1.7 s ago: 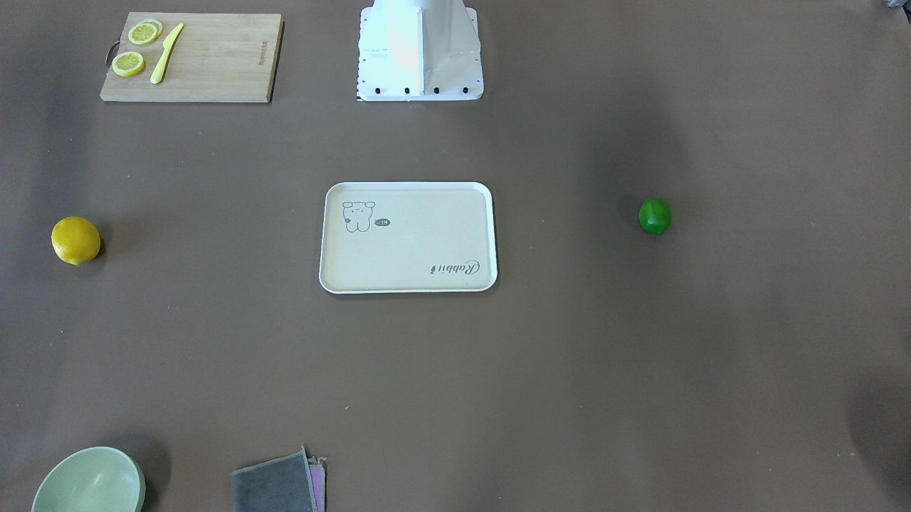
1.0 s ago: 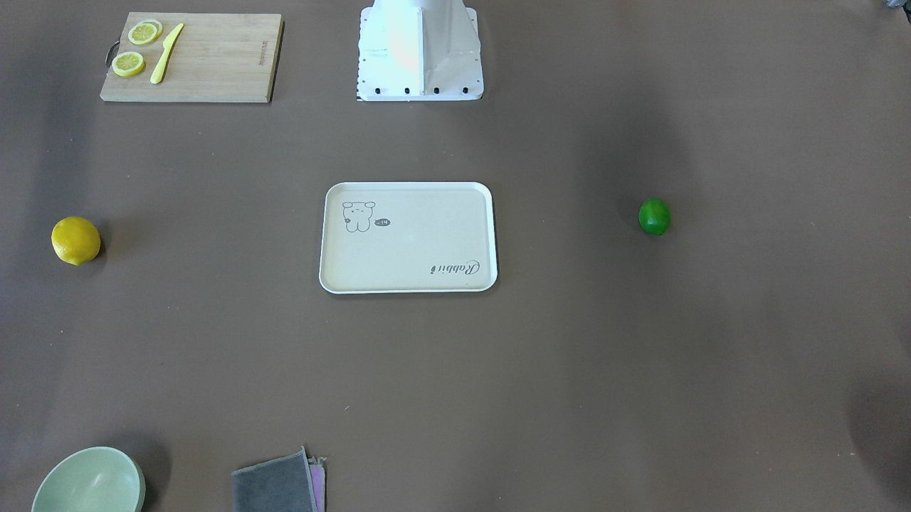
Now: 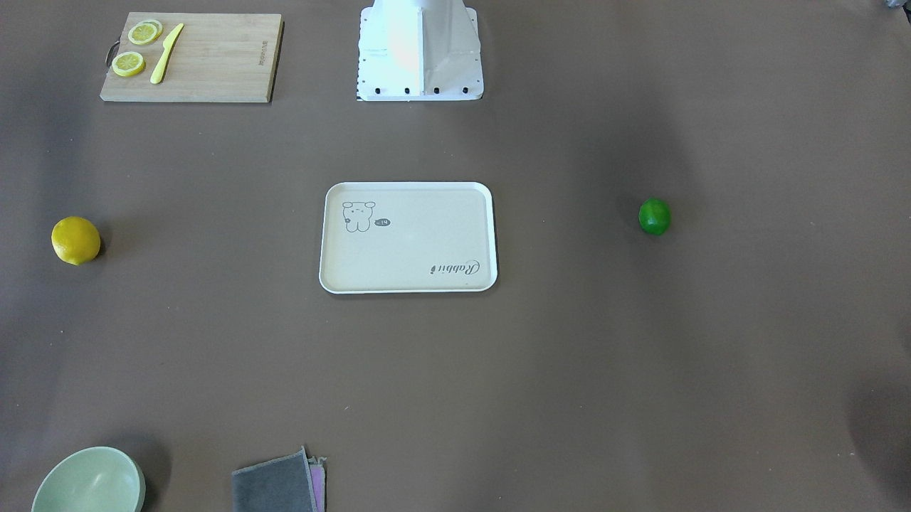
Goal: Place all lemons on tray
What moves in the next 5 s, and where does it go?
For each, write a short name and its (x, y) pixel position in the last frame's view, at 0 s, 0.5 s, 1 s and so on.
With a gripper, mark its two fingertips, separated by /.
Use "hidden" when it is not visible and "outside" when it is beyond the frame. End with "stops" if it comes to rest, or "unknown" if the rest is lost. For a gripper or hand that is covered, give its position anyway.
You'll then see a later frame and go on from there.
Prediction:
green lime: (655, 216) (655, 216) (655, 216) (655, 216) (655, 216) (655, 216) (655, 216) (655, 216) (646, 217) (597, 221) (547, 225)
robot's left gripper: outside outside outside outside (880, 209)/(826, 192) (775, 216)/(728, 199) (707, 225)/(663, 209) (684, 222)/(641, 206) (669, 222)/(637, 211) (641, 223)/(618, 214) (554, 228)/(531, 220)
robot's right gripper: outside outside outside outside outside (6, 185)/outside stops

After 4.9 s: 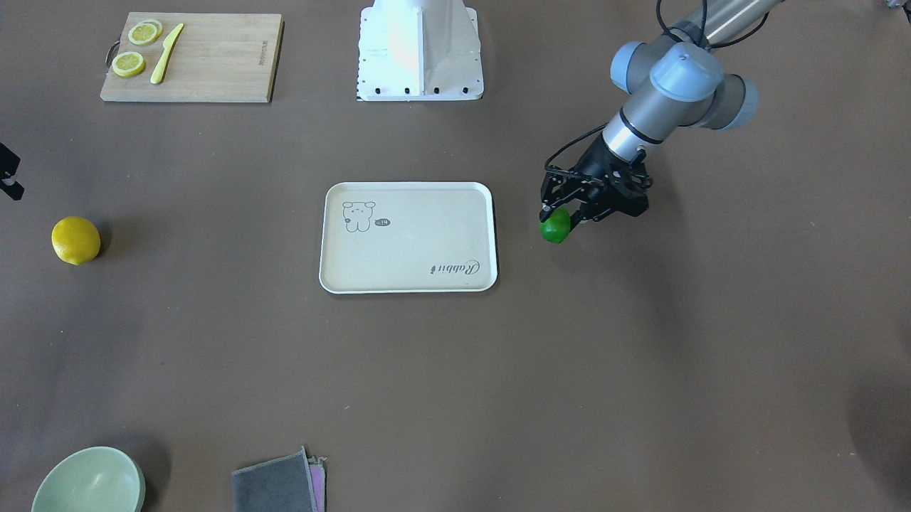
green lime: (555, 225) (502, 226) (463, 228) stops
yellow lemon: (75, 240) (75, 240) (75, 240) (75, 240) (75, 240) (75, 240) (75, 240) (102, 242) (181, 245) (260, 249) (307, 249)
robot's left gripper: (568, 229)/(545, 220) (489, 223)/(465, 216) (504, 223)/(459, 210) (625, 252)/(578, 234) (747, 257)/(698, 232) stops
robot's right gripper: (8, 190)/outside (8, 190)/outside (9, 192)/outside (12, 210)/outside (55, 217)/outside (79, 222)/(17, 236) (84, 223)/(25, 237) (88, 229)/(43, 239) (124, 243)/(85, 253) (259, 247)/(223, 253) (358, 229)/(324, 231)

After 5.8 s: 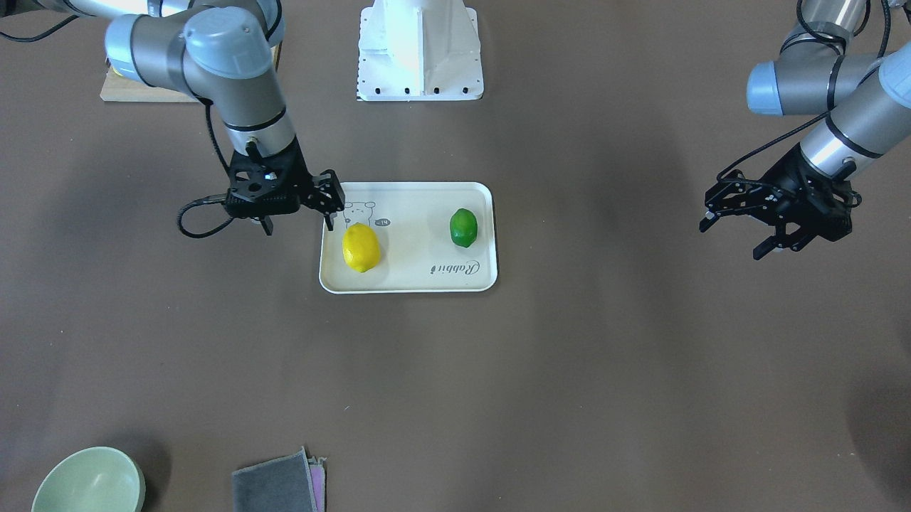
robot's left gripper: (753, 255)/(704, 230) (776, 251)/(726, 225) outside/(853, 213) outside outside outside outside outside outside outside outside
robot's right gripper: (326, 224)/(269, 229) (143, 213)/(69, 227) outside outside outside outside outside outside stops

